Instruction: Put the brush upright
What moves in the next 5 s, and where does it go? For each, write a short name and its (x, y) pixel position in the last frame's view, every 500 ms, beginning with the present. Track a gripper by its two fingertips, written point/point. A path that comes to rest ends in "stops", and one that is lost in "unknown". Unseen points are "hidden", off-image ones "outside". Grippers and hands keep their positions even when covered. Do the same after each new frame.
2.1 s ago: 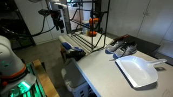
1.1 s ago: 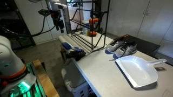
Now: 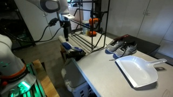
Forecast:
blue and white hand brush: (71, 47) (71, 47) (71, 47) (71, 47) (71, 47) (70, 48) (71, 43) (72, 40) (72, 37) (72, 37) (72, 36)
gripper: (67, 42)/(67, 38) (71, 47)/(72, 42) (74, 49)/(76, 44) (76, 51)/(78, 46) (76, 51)/(77, 48) (76, 50)/(77, 49) (77, 44)/(78, 42) (75, 38)/(75, 36) (74, 36)/(75, 33) stops

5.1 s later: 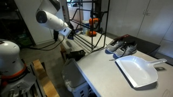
blue and white hand brush: (72, 36) (72, 37) (72, 37) (73, 38) (74, 37) (74, 37) (73, 40) (72, 40) (71, 39) stops
gripper: (75, 35)/(75, 32) (75, 36)/(75, 33) (76, 40)/(75, 37) (77, 39)/(76, 37) (77, 39)/(76, 36) (77, 39)/(76, 37) (77, 43)/(75, 39) (77, 45)/(74, 38) (76, 43)/(72, 36) (73, 39)/(68, 32) (72, 40)/(68, 34)

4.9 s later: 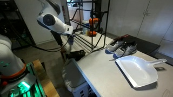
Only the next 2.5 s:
gripper: (72, 39)/(68, 33) (72, 43)/(69, 36) (73, 45)/(69, 39) (70, 41)/(64, 37) (66, 31)/(58, 30) (64, 24)/(55, 25)

